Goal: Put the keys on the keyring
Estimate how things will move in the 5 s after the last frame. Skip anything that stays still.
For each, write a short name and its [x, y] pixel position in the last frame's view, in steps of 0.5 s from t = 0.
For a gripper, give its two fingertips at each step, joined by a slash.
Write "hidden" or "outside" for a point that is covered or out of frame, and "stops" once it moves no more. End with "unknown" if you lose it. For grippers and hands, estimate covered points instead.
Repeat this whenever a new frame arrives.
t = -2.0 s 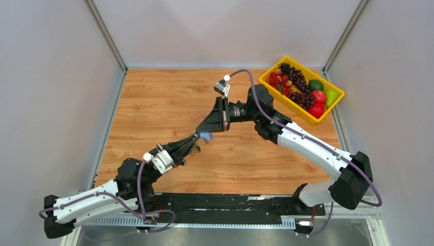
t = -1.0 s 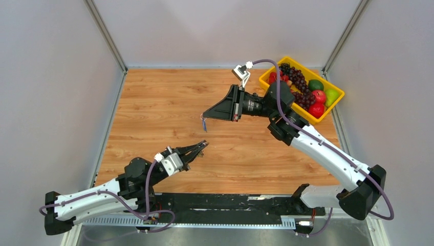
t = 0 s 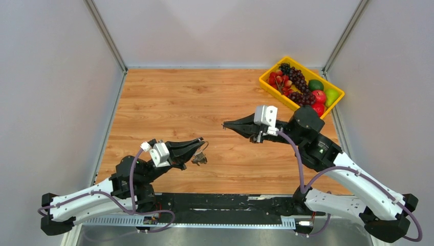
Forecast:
large wire keyring with keys: [200, 154] [199, 154] [200, 154] [200, 156] [202, 158] [202, 159] stops
key with blue tag: [224, 126] [218, 137] [214, 137] [210, 140] [207, 141] [206, 143] [206, 144] [208, 136] [210, 142] [213, 148] [207, 153]
robot's left gripper: [204, 140]/[204, 140] [202, 137]/[202, 137] [205, 140]/[205, 140] [204, 140]/[204, 140] [208, 140]/[208, 140] [210, 143]/[210, 143] [210, 147]/[210, 147] [207, 151]/[207, 151] [206, 157]/[206, 157] [208, 150]/[208, 150] [209, 147]/[209, 147]
robot's right gripper: [223, 125]/[223, 125] [212, 145]/[212, 145] [210, 140]/[210, 140] [208, 142]/[208, 142] [206, 146]/[206, 146] [204, 147]/[204, 147] [203, 149]/[203, 149] [209, 144]/[209, 144] [212, 141]/[212, 141] [214, 150]/[214, 150] [206, 157]/[206, 157]

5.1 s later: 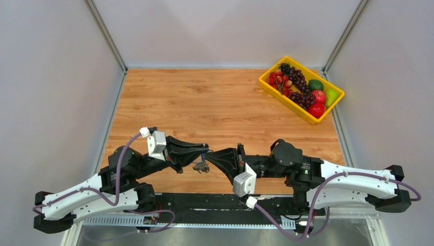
key with blue tag: [204, 155] [203, 155] [203, 155] [203, 154] [203, 155] [203, 155] [205, 149] [205, 145] [203, 150] [205, 151] [202, 151]
robot's right gripper: [204, 157]/[204, 157] [204, 154]/[204, 154] [204, 151]/[204, 151] [202, 152]/[202, 152] [201, 150]/[201, 150] [202, 150]/[202, 150] [203, 147]/[203, 147] [203, 148]/[203, 148] [199, 141]/[202, 133] [206, 141]/[210, 128] [217, 142]/[222, 126]

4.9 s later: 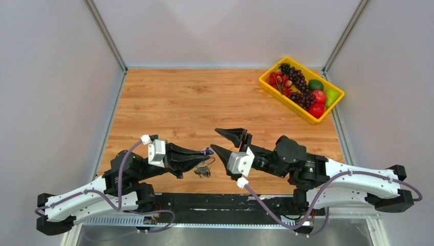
large wire keyring with keys: [204, 166] [199, 166] [196, 166] [197, 165] [194, 165] [194, 159] [199, 147] [206, 135] [222, 120] [228, 110] [223, 124]
key with blue tag: [207, 151] [194, 149] [193, 148] [191, 147] [189, 148] [185, 147] [178, 142] [192, 135] [221, 131] [225, 121] [217, 135]
robot's left gripper: [209, 155]/[209, 155] [199, 152]/[199, 152] [199, 150]/[199, 150] [196, 150]/[196, 150] [194, 151]/[194, 151] [192, 151]/[192, 151] [181, 141]/[182, 147] [181, 134]/[184, 141] [176, 128]/[183, 132] [178, 128]/[188, 132] [181, 128]/[196, 134]
robot's right gripper: [211, 144]/[215, 129] [219, 149]/[224, 131] [213, 155]/[217, 134] [208, 167]/[209, 148] [200, 161]/[200, 154] [199, 154]/[199, 154] [219, 138]/[219, 138] [222, 131]/[222, 131] [234, 117]/[234, 117] [238, 104]/[238, 104] [230, 119]/[230, 119]

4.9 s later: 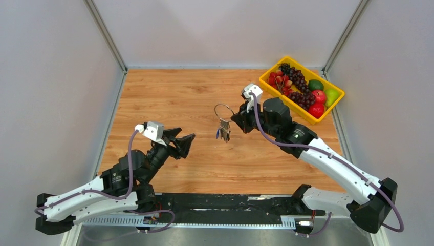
large wire keyring with keys: [224, 122] [218, 133] [213, 138] [226, 137] [227, 141] stops
key with blue tag: [219, 133] [211, 143] [206, 144] [219, 133] [223, 133] [228, 134] stops
robot's left gripper: [181, 128]/[194, 134] [180, 128]/[199, 135] [180, 127]/[200, 135] [182, 127]/[202, 134] [182, 126]/[202, 134] [183, 127]/[203, 135] [181, 127]/[201, 136] [184, 126]/[204, 135] [183, 123]/[203, 132] stops
robot's right gripper: [232, 117]/[232, 117] [225, 130]/[225, 130] [217, 137]/[217, 137] [238, 136]/[238, 136] [239, 148]/[239, 148] [234, 141]/[236, 141] [231, 132]/[245, 134] [239, 111]/[257, 111] [251, 103]/[271, 102] [254, 100]/[276, 98] [256, 98]/[278, 97]

